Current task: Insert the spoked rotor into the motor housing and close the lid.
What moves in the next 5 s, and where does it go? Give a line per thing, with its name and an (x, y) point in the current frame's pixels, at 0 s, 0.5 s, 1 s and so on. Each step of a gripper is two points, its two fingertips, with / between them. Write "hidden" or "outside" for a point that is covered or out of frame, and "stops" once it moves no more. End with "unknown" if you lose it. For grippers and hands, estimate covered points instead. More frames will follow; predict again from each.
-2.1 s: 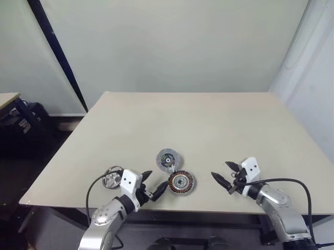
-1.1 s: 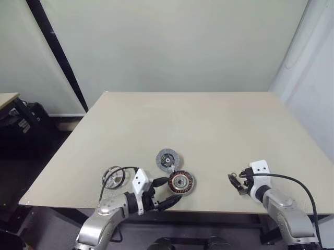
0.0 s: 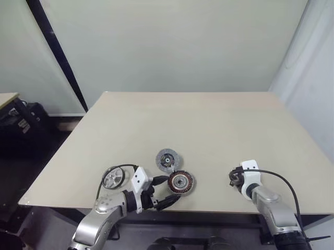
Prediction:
small metal ring: (233, 175) (230, 174) (210, 174) (190, 177) (178, 179) stops
left gripper: (169, 178)/(181, 196) (163, 176)/(175, 193) (157, 176)/(169, 192) (153, 178)/(166, 193) stops
right gripper: (231, 176)/(235, 174) (228, 175)/(231, 172) (208, 175)/(211, 172) (188, 178)/(191, 175) (176, 180)/(179, 177) (176, 181)/(179, 179) (177, 182)/(180, 179) (176, 182)/(180, 179) (176, 182)/(179, 179) (176, 181)/(180, 179) (173, 185)/(182, 174)

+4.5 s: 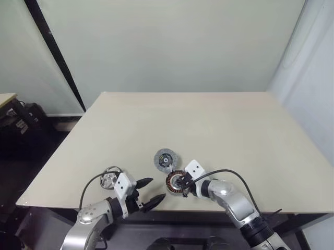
right gripper: (176, 181)/(180, 179) (173, 185)/(182, 174) (174, 181)/(184, 171) (176, 181)/(181, 176) (175, 183)/(178, 179) stops

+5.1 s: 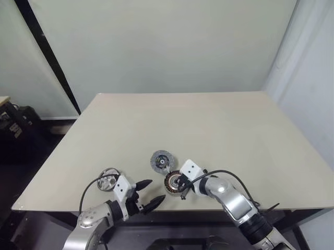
round grey motor lid: (163, 162) (163, 162) (162, 163) (160, 165) (159, 166) (160, 166) (160, 165) (159, 166) (156, 173) stops

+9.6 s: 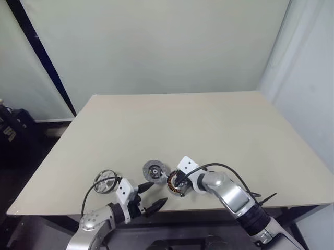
spoked metal rotor: (106, 182) (106, 182) (106, 182) (106, 182) (106, 182) (106, 182) (106, 182) (106, 182) (107, 179) (107, 177) (108, 174)
left gripper: (154, 183)/(168, 198) (155, 183)/(168, 198) (155, 184)/(168, 199) (155, 185)/(168, 199) (150, 186)/(163, 199) (128, 190)/(142, 192) (111, 192)/(124, 186) (113, 186)/(117, 183) (111, 182)/(114, 179) (110, 178)/(111, 174) (108, 176)/(108, 172)
right gripper: (176, 182)/(179, 179) (176, 182)/(179, 179) (175, 183)/(179, 180) (175, 183)/(178, 179) (176, 180)/(181, 175) (176, 178)/(184, 165) (176, 176)/(187, 158) (178, 177)/(189, 158) (179, 176)/(191, 158) (180, 174)/(192, 157) (182, 174)/(194, 157)

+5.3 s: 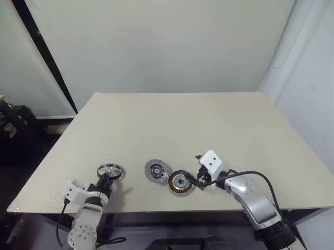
spoked metal rotor: (110, 172) (115, 164) (154, 149) (176, 164) (180, 173) (182, 179) (182, 182) stops
left gripper: (106, 178)/(106, 173) (107, 172)/(109, 167) (144, 156)/(146, 152) (168, 168)/(169, 164) (172, 174)/(174, 169) (174, 177)/(176, 172) (176, 165)/(181, 164) (158, 148)/(170, 150) (148, 150)/(163, 154) (152, 162)/(157, 166) (152, 179)/(155, 180)
right gripper: (183, 174)/(195, 157) (188, 174)/(199, 156) (196, 180)/(208, 164) (196, 188)/(208, 171) (197, 187)/(209, 171) (198, 186)/(210, 171) (197, 184)/(210, 169) (183, 175)/(197, 164) (182, 181)/(187, 177) (189, 196)/(198, 182) (194, 194)/(198, 184)

